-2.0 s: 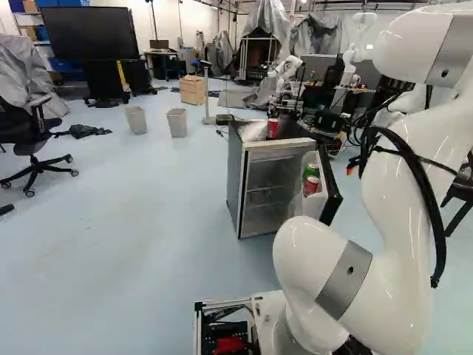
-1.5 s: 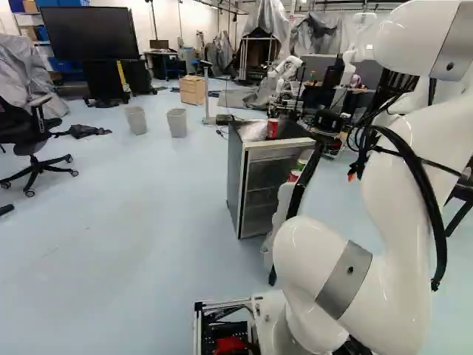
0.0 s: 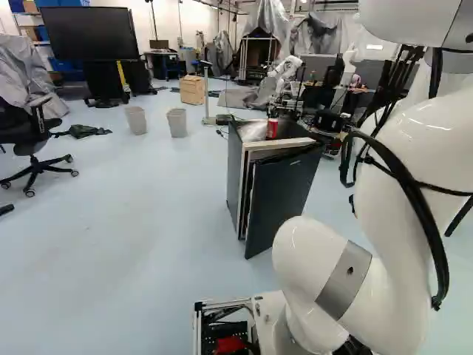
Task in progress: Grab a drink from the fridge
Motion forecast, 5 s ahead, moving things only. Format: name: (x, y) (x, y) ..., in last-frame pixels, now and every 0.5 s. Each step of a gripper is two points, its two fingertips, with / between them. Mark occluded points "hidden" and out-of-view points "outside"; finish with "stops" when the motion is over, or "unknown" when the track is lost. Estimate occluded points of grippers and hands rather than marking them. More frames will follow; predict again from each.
robot's right gripper: (356, 217)/(403, 224) (357, 224)/(401, 221) (347, 221)/(384, 208) (332, 210)/(364, 194) (319, 202)/(348, 188) (306, 194)/(334, 182) (296, 186)/(322, 176) (293, 190)/(318, 181) (290, 191)/(315, 182) (286, 188)/(310, 179) (282, 186)/(305, 176)

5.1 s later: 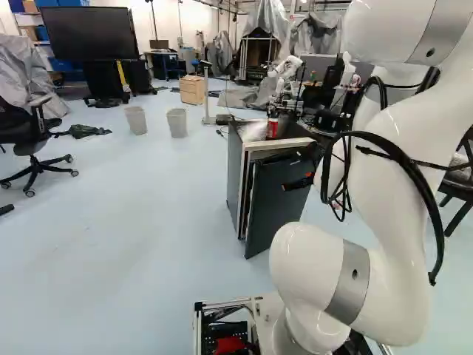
robot's right gripper: (282, 186)/(305, 176) (278, 184)/(300, 173) (275, 181)/(296, 171) (272, 180)/(293, 168) (270, 178)/(290, 167) (268, 176)/(287, 165) (266, 175)/(285, 163) (265, 174)/(284, 163) (266, 175)/(285, 164) (265, 175)/(286, 164) (265, 171)/(287, 161)

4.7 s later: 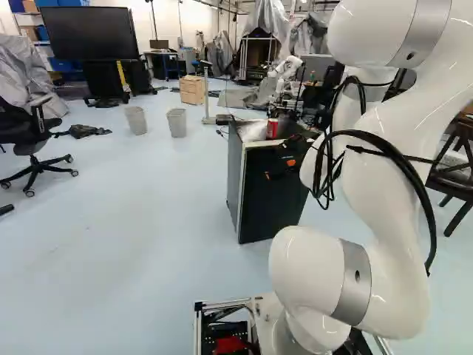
robot's right gripper: (265, 174)/(286, 163) (264, 167)/(287, 158) (262, 158)/(285, 151) (262, 152)/(287, 147) (261, 145)/(288, 142) (260, 138)/(287, 136) (259, 134)/(286, 133) (259, 130)/(285, 130) (256, 128)/(281, 128) stops

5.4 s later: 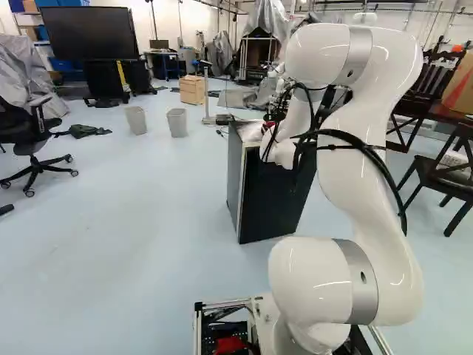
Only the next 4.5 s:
red soda can: (271, 129) (271, 126) (272, 121) (272, 119) (270, 120) (268, 123) (265, 132) (262, 145) (262, 157) (262, 162)
robot's right gripper: (262, 124)/(277, 124) (265, 121)/(274, 121) (266, 115)/(275, 115) (266, 113)/(275, 113) (264, 114)/(274, 114) (261, 118)/(271, 118) (257, 127)/(268, 127) (255, 141)/(266, 141) (254, 152)/(265, 152) (254, 157)/(265, 157)

